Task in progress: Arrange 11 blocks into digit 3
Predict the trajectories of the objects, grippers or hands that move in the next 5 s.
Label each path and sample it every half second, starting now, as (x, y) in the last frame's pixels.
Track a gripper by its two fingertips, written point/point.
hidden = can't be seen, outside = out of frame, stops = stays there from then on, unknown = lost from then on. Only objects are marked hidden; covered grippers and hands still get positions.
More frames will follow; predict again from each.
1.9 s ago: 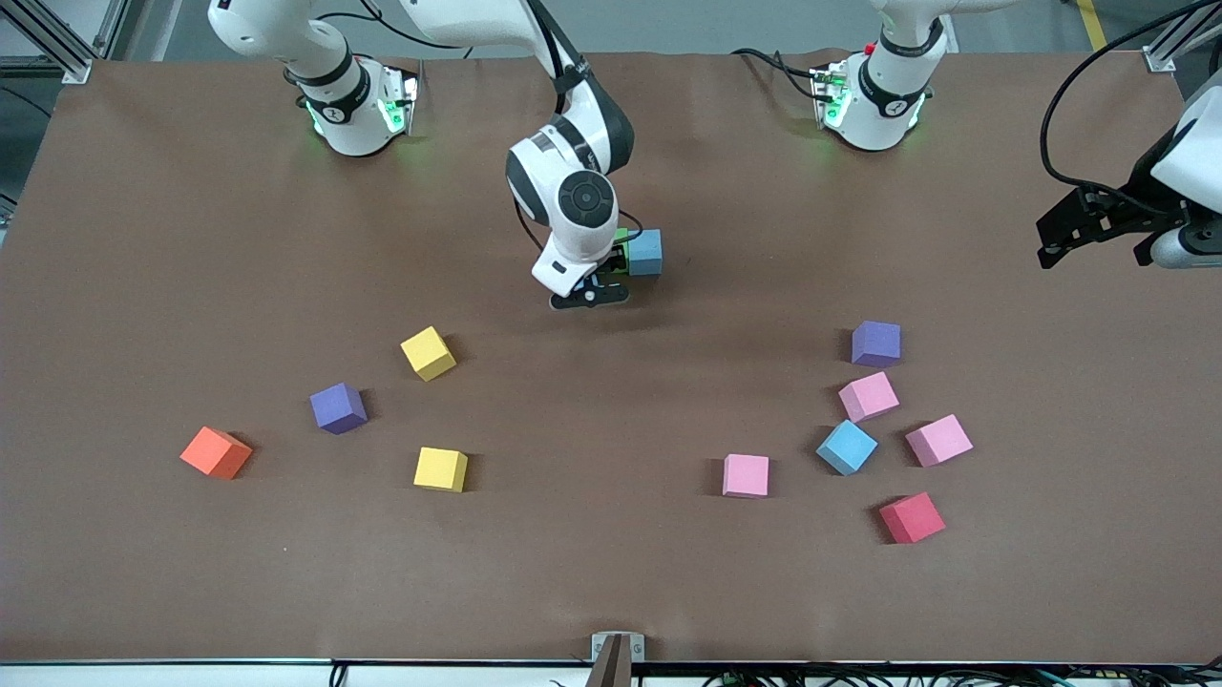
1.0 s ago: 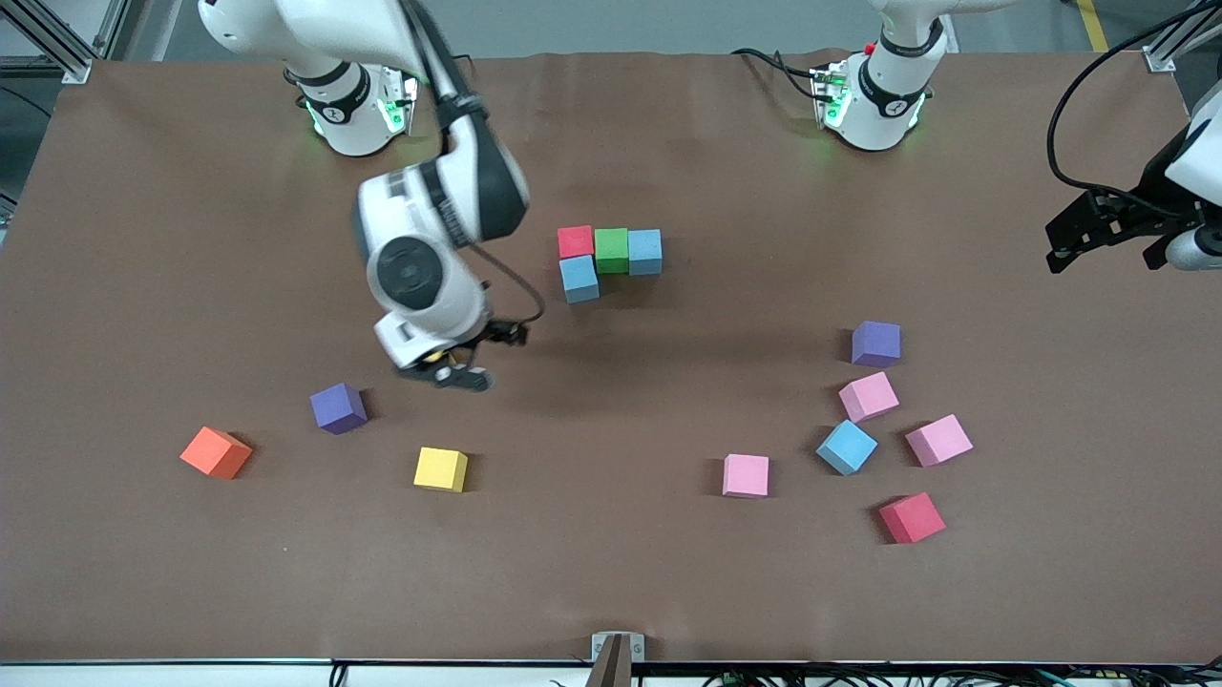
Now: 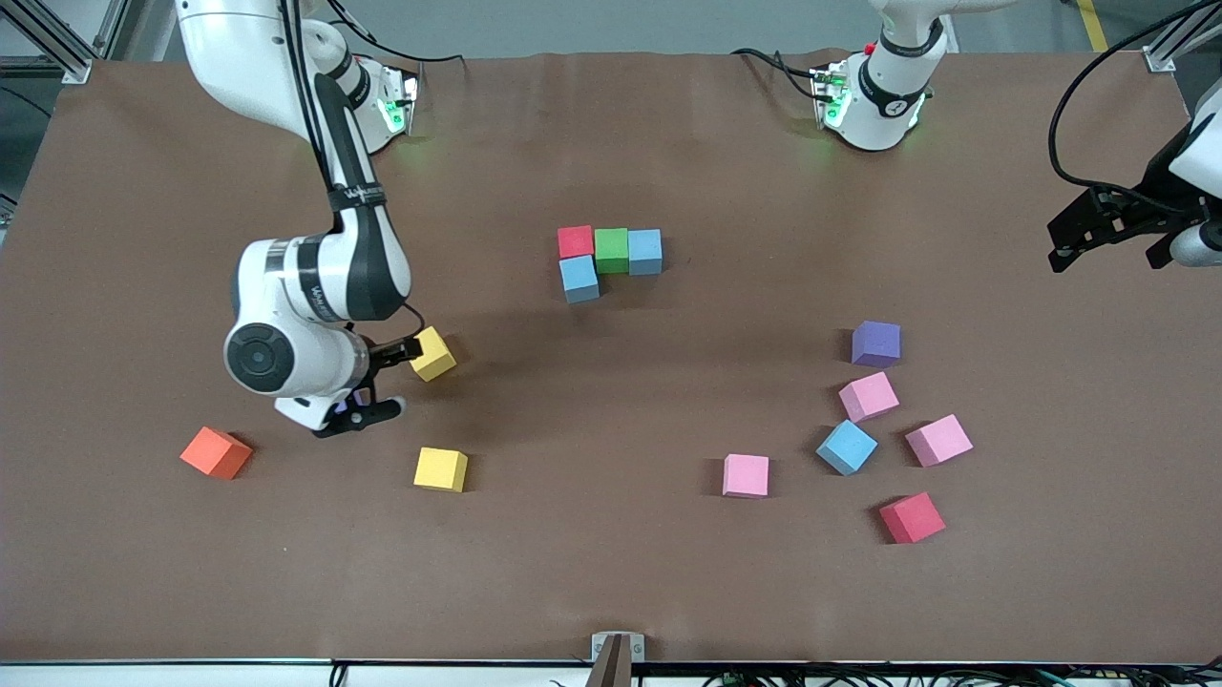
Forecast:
robot's left gripper: (1056, 267)/(1145, 263) (1056, 267)/(1145, 263) (1049, 267)/(1139, 264) (1045, 270)/(1133, 268) (1047, 271)/(1135, 268) (1045, 275)/(1133, 272) (1045, 275)/(1132, 272) (1034, 274)/(1121, 272) (1032, 273)/(1119, 272) (1024, 274)/(1111, 273) (1021, 273)/(1108, 273)
robot's right gripper: (358, 369)/(411, 354) (392, 358)/(441, 337) (387, 363)/(433, 339) (400, 358)/(444, 334) (397, 365)/(441, 340) (400, 363)/(440, 340) (407, 361)/(443, 340) stops

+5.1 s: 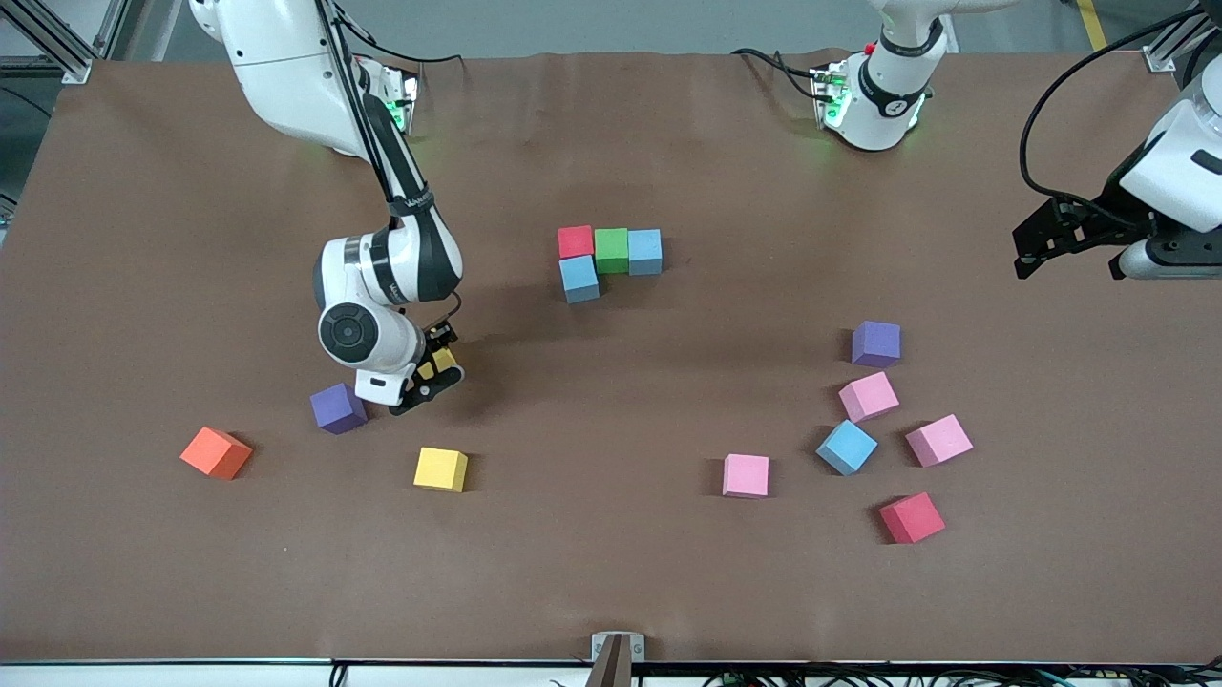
yellow block: (433, 357) (465, 361) (525, 361) (566, 348) (581, 332) (584, 321) stops
robot's right gripper: (415, 362)/(444, 344) (439, 372)/(468, 359) (510, 358)/(541, 353) (552, 343)/(583, 339) (564, 325)/(594, 320) (570, 317)/(599, 312) stops

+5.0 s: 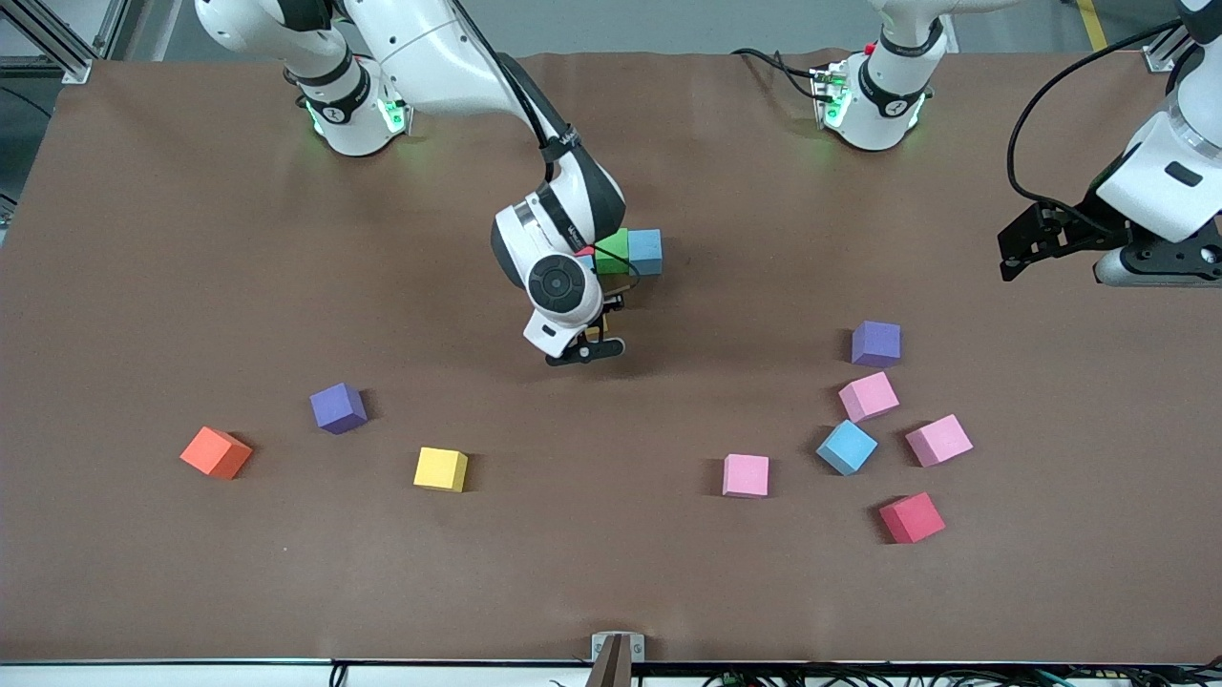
robot's left gripper: (1006, 276)/(1092, 277) (1003, 288)/(1088, 289) (1002, 292)/(1087, 293) (1001, 293)/(1086, 295) (996, 299)/(1080, 302) (993, 303)/(1077, 306) (989, 316)/(1072, 319) (921, 411)/(993, 418) (816, 470)/(878, 481) (752, 483)/(809, 491) (727, 483)/(780, 487)
robot's right gripper: (574, 313)/(603, 308) (574, 313)/(603, 308) (573, 313)/(603, 308) (573, 313)/(602, 308) (572, 313)/(601, 307) (570, 313)/(602, 307) (559, 313)/(606, 307) (565, 308)/(613, 302) (521, 322)/(574, 325) (400, 425)/(453, 440) (376, 469)/(431, 468)

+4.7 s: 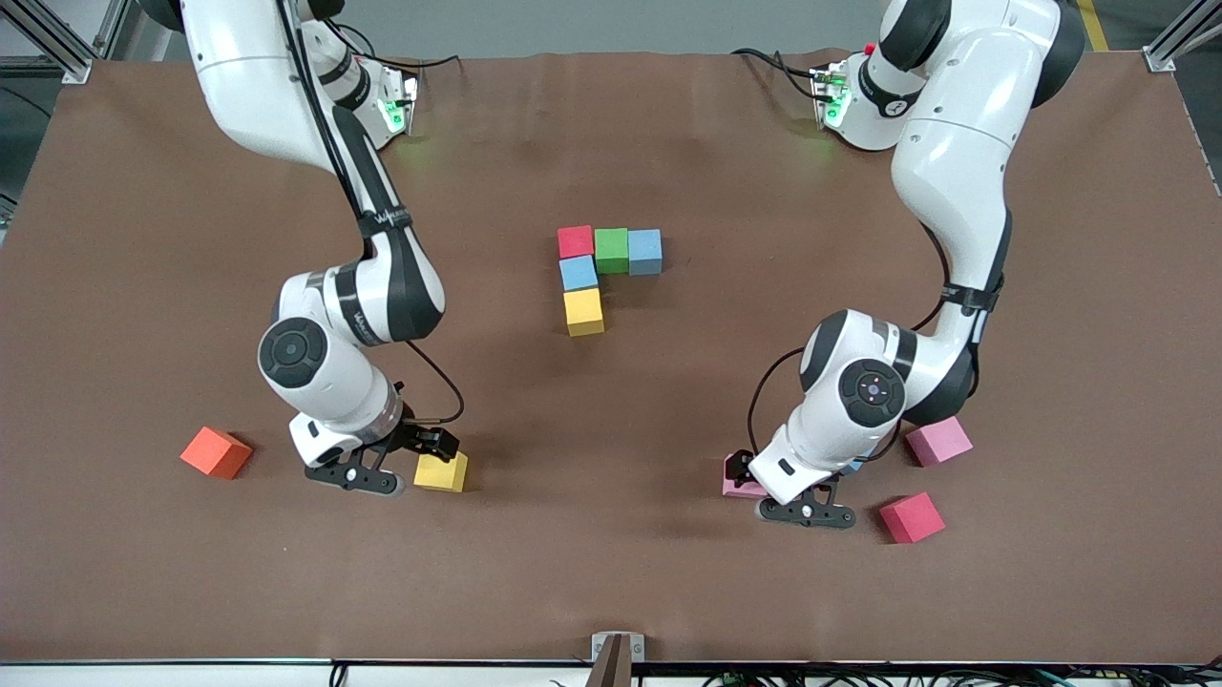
pink block: (745, 475) (745, 475) (745, 474) (726, 432) (696, 372) (677, 343) (659, 330) (642, 322) (633, 320) (625, 316) (624, 315)
robot's left gripper: (738, 484)/(793, 490) (723, 482)/(775, 485) (731, 490)/(766, 491) (731, 450)/(761, 441) (691, 376)/(713, 356) (684, 350)/(688, 324) (671, 337)/(665, 311) (651, 328)/(647, 303) (644, 332)/(643, 307) (633, 324)/(635, 299) (633, 324)/(635, 299)
robot's right gripper: (392, 449)/(446, 458) (373, 473)/(427, 472) (397, 474)/(450, 470) (411, 469)/(464, 467) (414, 468)/(466, 466) (417, 469)/(466, 467) (426, 471)/(460, 469) (429, 467)/(460, 466) (432, 458)/(465, 455) stops

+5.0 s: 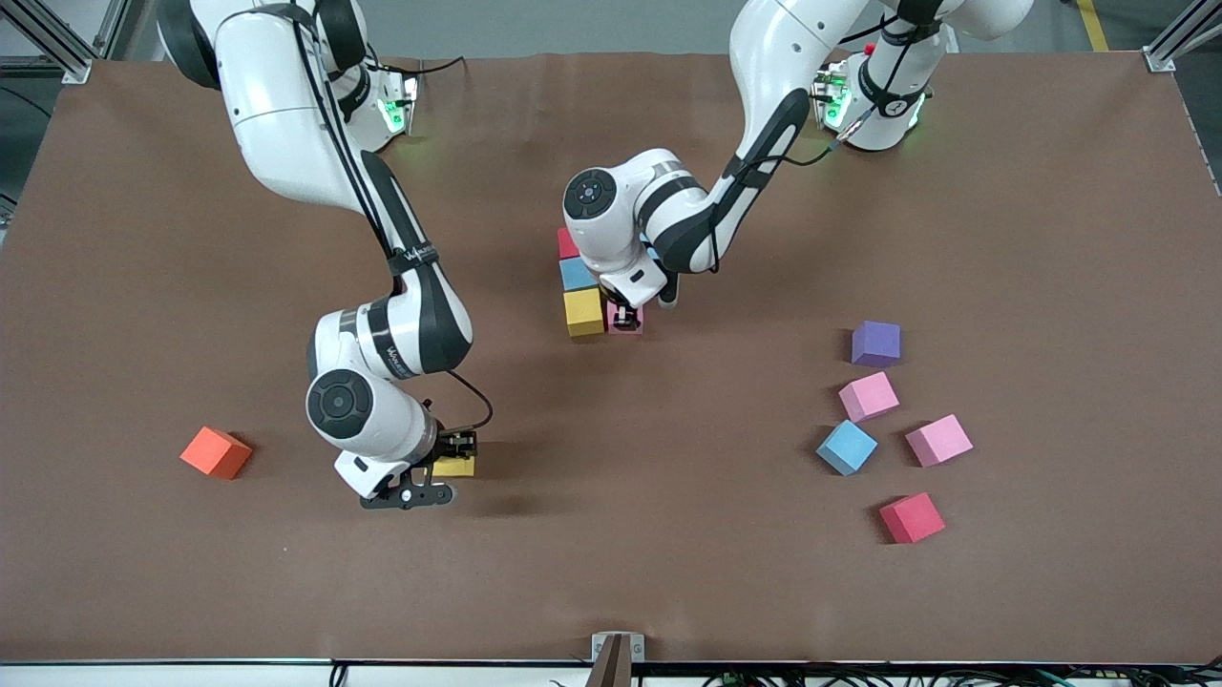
yellow block: (453, 456) (455, 452) (459, 445) (466, 440) (471, 437) (472, 437) (472, 437) (475, 434) (477, 431) (495, 422) (527, 404)
robot's left gripper: (633, 324)/(635, 299) (624, 322)/(626, 297) (624, 321)/(626, 296) (624, 321)/(626, 296) (624, 321)/(625, 296) (621, 322)/(623, 297) (621, 323)/(623, 298) (620, 332)/(625, 293) (612, 334)/(617, 291) (631, 328)/(638, 282) (752, 395)/(765, 342)
robot's right gripper: (433, 456)/(466, 454) (434, 453)/(466, 451) (439, 445)/(471, 442) (448, 440)/(481, 437) (452, 439)/(484, 435) (451, 439)/(484, 435) (451, 439)/(484, 435) (455, 436)/(488, 432) (457, 434)/(489, 430) (467, 428)/(499, 423) (513, 400)/(545, 398)

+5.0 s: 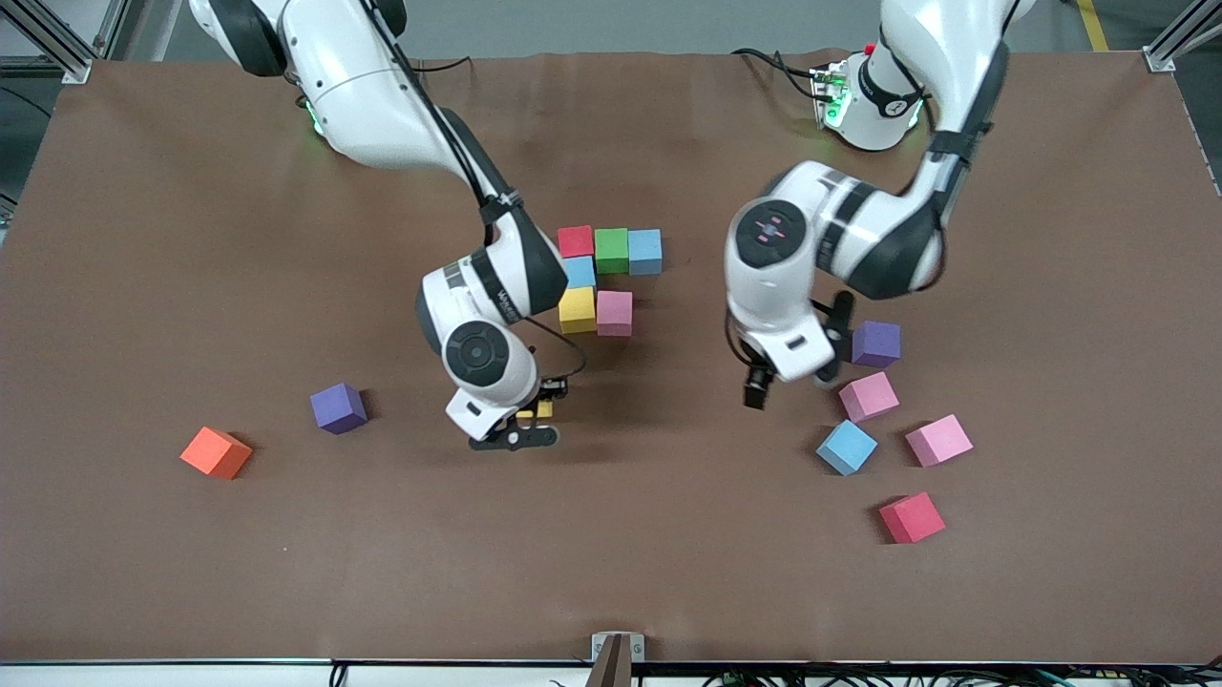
yellow block: (533, 401) (557, 392) (565, 386) (568, 379) (569, 367) (573, 354) (574, 348) stops
light blue block: (846, 447) (846, 447) (846, 447) (846, 447) (846, 447) (837, 452) (781, 437) (728, 400) (702, 371) (679, 347) (664, 332)
robot's left gripper: (762, 400)/(776, 347) (843, 437)/(873, 389) (868, 471)/(902, 430) (855, 484)/(887, 443) (842, 479)/(872, 439) (836, 472)/(853, 447) (785, 458)/(796, 432) (733, 418)/(738, 390) (693, 384)/(692, 357) (688, 358)/(684, 332) (670, 343)/(666, 318)
robot's right gripper: (518, 397)/(550, 394) (543, 390)/(574, 390) (548, 385)/(579, 384) (553, 375)/(584, 375) (554, 371)/(585, 370) (557, 361)/(588, 359) (559, 360)/(590, 358) (560, 352)/(590, 350) stops

